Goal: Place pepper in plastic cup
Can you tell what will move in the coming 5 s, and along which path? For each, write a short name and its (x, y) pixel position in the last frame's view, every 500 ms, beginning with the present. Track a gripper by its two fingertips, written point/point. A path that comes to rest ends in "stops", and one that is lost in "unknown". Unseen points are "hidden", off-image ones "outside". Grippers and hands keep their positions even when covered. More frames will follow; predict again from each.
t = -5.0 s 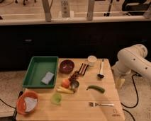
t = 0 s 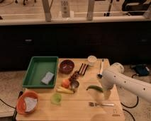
robot's right gripper: (106, 100)/(100, 84) (105, 100)/(99, 85) (104, 101)/(98, 86) (103, 101)/(98, 86) (103, 101)/(97, 86) (102, 101)/(96, 86) (102, 100)/(96, 85) (102, 99)/(96, 85) stops

